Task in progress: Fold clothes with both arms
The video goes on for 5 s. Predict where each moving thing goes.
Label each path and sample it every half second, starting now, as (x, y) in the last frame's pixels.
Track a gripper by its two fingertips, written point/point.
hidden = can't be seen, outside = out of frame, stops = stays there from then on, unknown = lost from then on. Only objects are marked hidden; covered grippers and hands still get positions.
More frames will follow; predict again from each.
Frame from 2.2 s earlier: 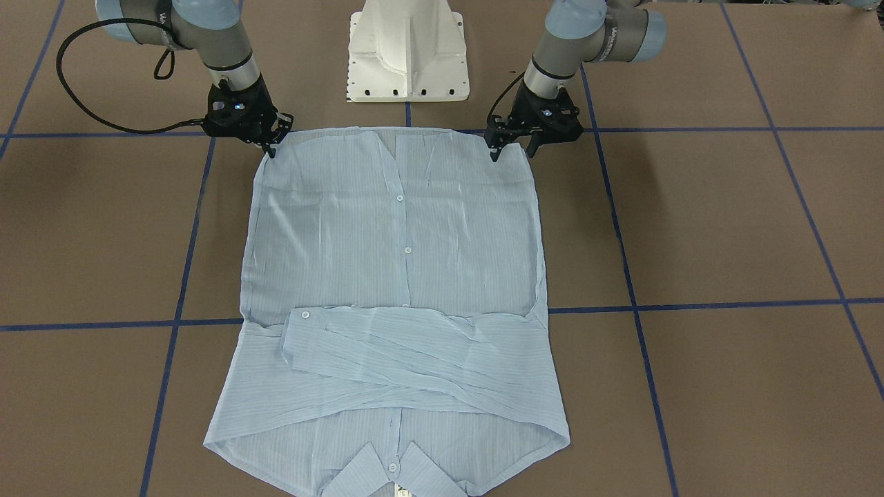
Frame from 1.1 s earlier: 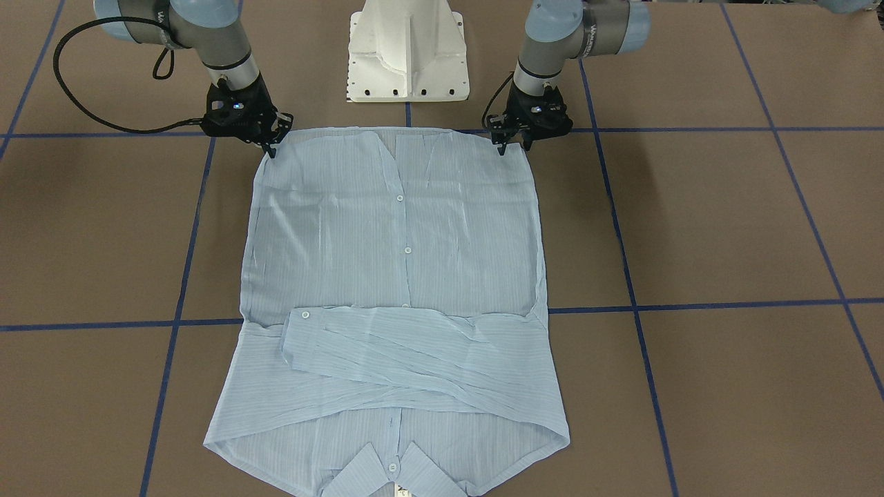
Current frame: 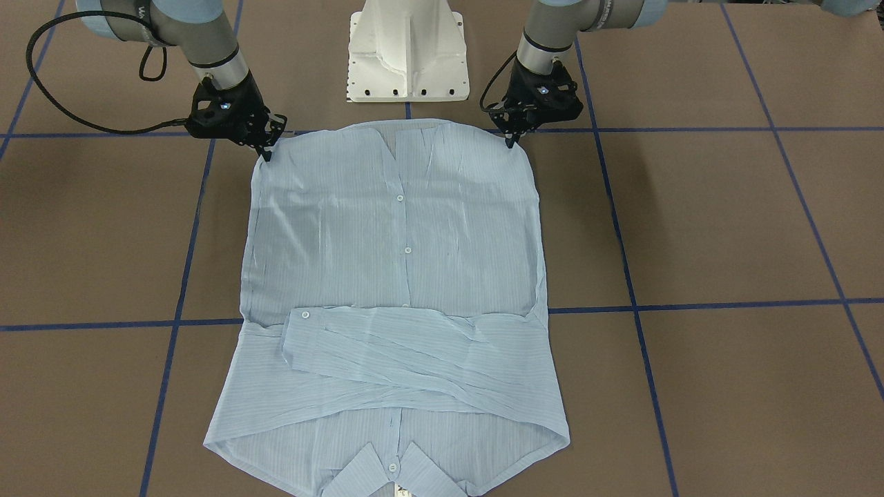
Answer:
light blue shirt: (392, 327) (392, 329) (392, 332) (392, 345) (391, 368) (391, 383) stops
robot's left gripper: (509, 146)/(509, 146) (521, 149)/(521, 149) (525, 151)/(525, 151) (542, 198)/(541, 198) (560, 298)/(560, 298) (561, 384)/(560, 385) (569, 404)/(569, 405) (580, 399)/(556, 410) (600, 383)/(557, 402) (607, 371)/(564, 389) (607, 368)/(565, 385)
robot's right gripper: (268, 160)/(268, 160) (251, 166)/(251, 166) (239, 170)/(238, 170) (242, 204)/(241, 204) (213, 295)/(213, 295) (207, 375)/(207, 375) (209, 400)/(209, 400) (210, 413)/(203, 411) (235, 404)/(191, 394) (256, 334)/(207, 329) (258, 303)/(212, 300)

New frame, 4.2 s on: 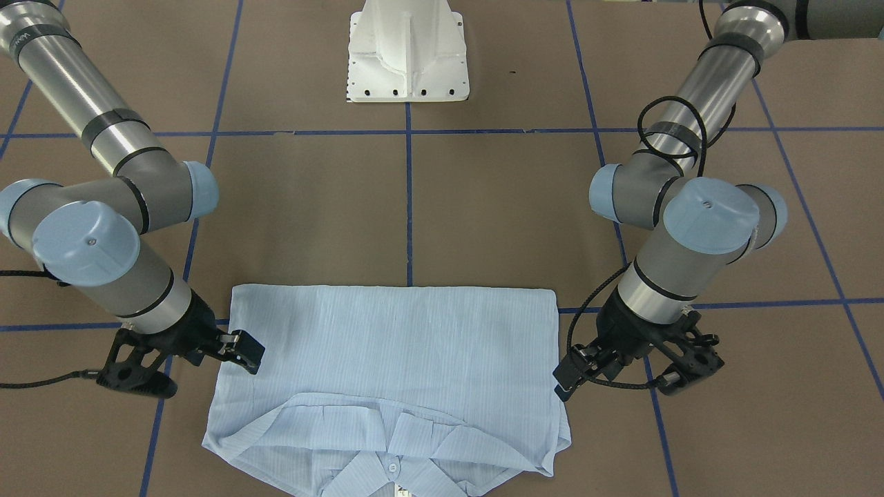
light blue shirt: (391, 388) (391, 388) (391, 388) (383, 378) (352, 342) (327, 300) (315, 258) (303, 216) stops
robot's left gripper: (604, 378)/(561, 396) (607, 369)/(565, 386) (607, 368)/(565, 384) (613, 361)/(572, 378) (618, 356)/(577, 371) (620, 335)/(579, 346) (614, 324)/(574, 335) (541, 279)/(502, 286) (463, 237)/(427, 248) (464, 233)/(429, 245) (457, 228)/(423, 239)
robot's right gripper: (254, 370)/(202, 363) (253, 314)/(205, 310) (258, 300)/(220, 298) (245, 297)/(244, 297) (228, 243)/(228, 243) (263, 96)/(263, 96) (294, 48)/(276, 50) (308, 99)/(267, 100) (306, 136)/(263, 138) (316, 146)/(273, 149) (318, 147)/(275, 150)

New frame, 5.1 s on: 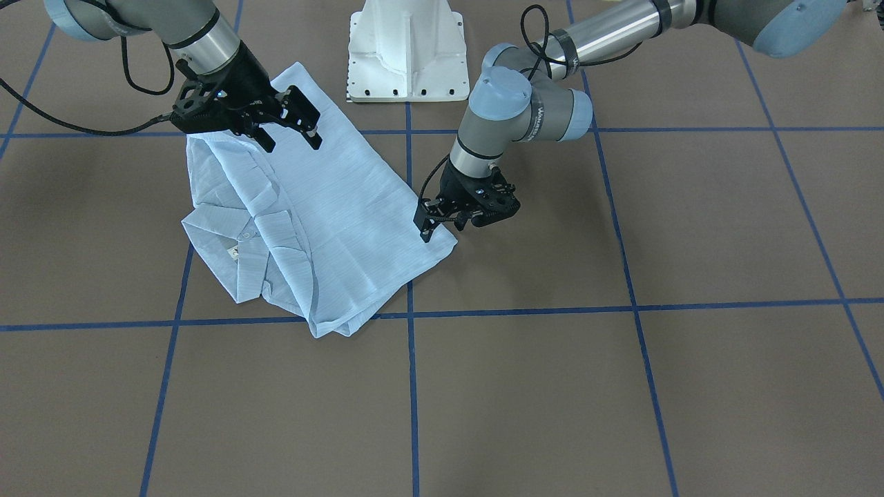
light blue shirt: (301, 211) (302, 213) (302, 215) (340, 250) (386, 294) (392, 298) stops
robot's left gripper: (456, 229)/(423, 239) (433, 234)/(429, 236) (456, 269)/(455, 270) (490, 379)/(489, 379) (491, 413)/(489, 413) (547, 406)/(502, 413) (582, 332)/(533, 334) (574, 288)/(524, 287) (570, 286)/(520, 285) (567, 286)/(517, 284) (557, 282)/(508, 282)
robot's right gripper: (318, 147)/(275, 151) (318, 147)/(275, 150) (315, 149)/(273, 152) (313, 158)/(270, 160) (312, 164)/(269, 167) (327, 181)/(282, 184) (368, 195)/(319, 201) (379, 200)/(334, 213) (379, 199)/(336, 212) (350, 207)/(306, 220) (260, 201)/(211, 214)

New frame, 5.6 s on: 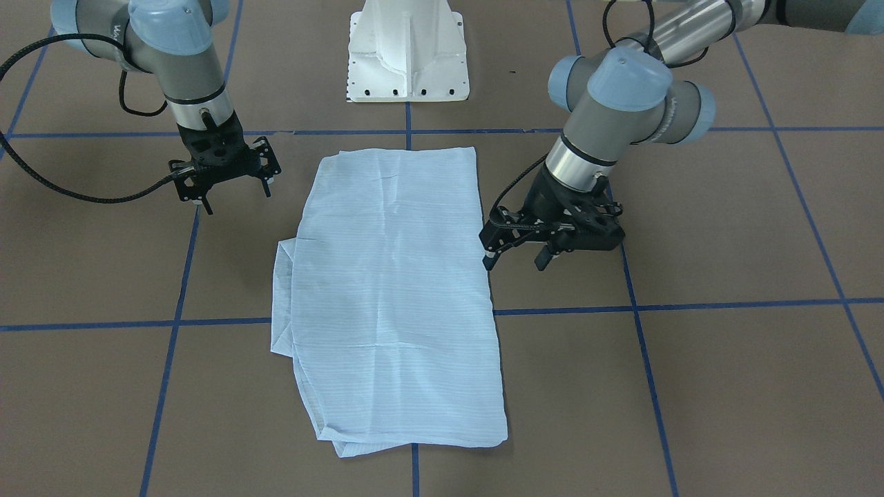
robot's left gripper: (530, 264)/(483, 263) (470, 189)/(428, 193) (478, 168)/(438, 174) (483, 162)/(444, 168) (474, 157)/(443, 161) (466, 151)/(449, 153) (466, 153)/(450, 155) (460, 159)/(460, 159) stops
robot's right gripper: (268, 194)/(215, 210) (281, 180)/(228, 192) (295, 169)/(245, 181) (299, 168)/(249, 180) (300, 168)/(250, 179) (299, 168)/(249, 179) (299, 168)/(249, 180) (304, 167)/(254, 179) (343, 153)/(297, 155) (366, 156)/(326, 145) (364, 164)/(327, 149)

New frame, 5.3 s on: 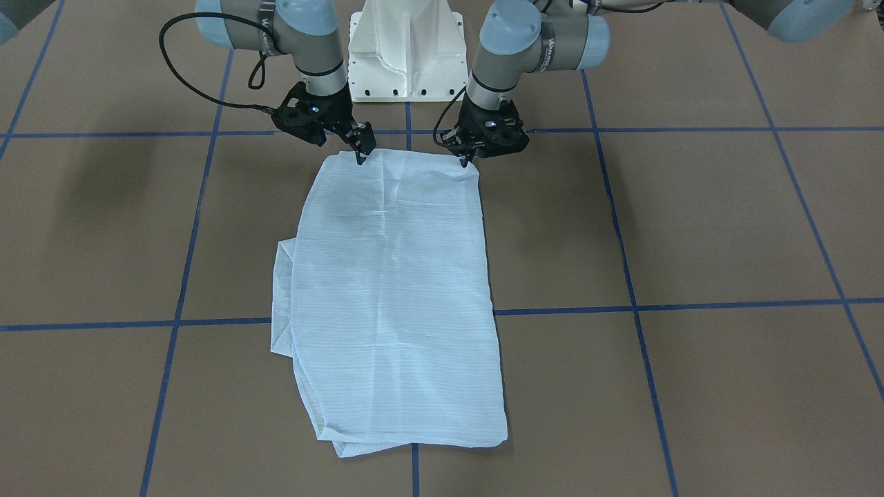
light blue shirt: (391, 300) (391, 300) (391, 300) (391, 300) (391, 298) (392, 294) (392, 290) (393, 255) (395, 219) (396, 226) (397, 245)
robot's left gripper: (463, 165)/(463, 165) (463, 165)/(463, 165) (464, 166)/(463, 166) (464, 166)/(463, 166) (465, 167)/(464, 167) (464, 166)/(463, 166) (458, 139)/(457, 139) (457, 76)/(457, 76) (466, 77)/(466, 77) (468, 148)/(468, 148) (469, 202)/(468, 202)
robot's right gripper: (361, 163)/(324, 146) (361, 168)/(325, 151) (361, 165)/(325, 147) (362, 163)/(329, 147) (348, 161)/(344, 159) (350, 158)/(350, 157) (354, 139)/(354, 138) (367, 74)/(366, 74) (359, 85)/(358, 85) (346, 138)/(345, 138) (342, 194)/(341, 194)

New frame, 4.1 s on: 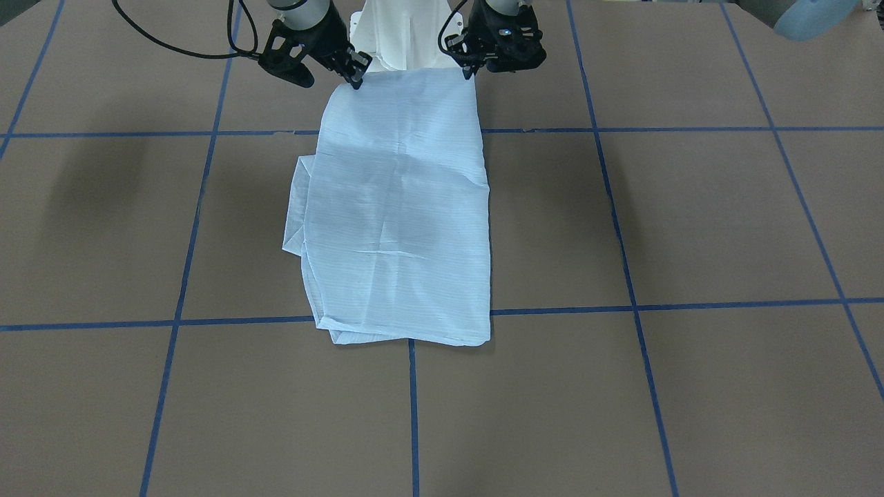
light blue shirt: (395, 211) (396, 230) (397, 249) (398, 263) stops
robot's left gripper: (468, 89)/(468, 90) (468, 163)/(467, 163) (470, 213)/(469, 213) (482, 267)/(481, 267) (482, 298)/(481, 299) (484, 303)/(484, 303) (501, 310)/(489, 315) (551, 326)/(511, 346) (638, 321)/(591, 329) (811, 269)/(753, 263) outside/(829, 216)
robot's right gripper: (355, 98)/(354, 97) (345, 152)/(345, 152) (341, 206)/(340, 206) (347, 266)/(346, 266) (343, 307)/(342, 306) (352, 321)/(351, 321) (361, 324)/(342, 319) (372, 327)/(324, 316) (270, 341)/(215, 336) (62, 333)/outside outside

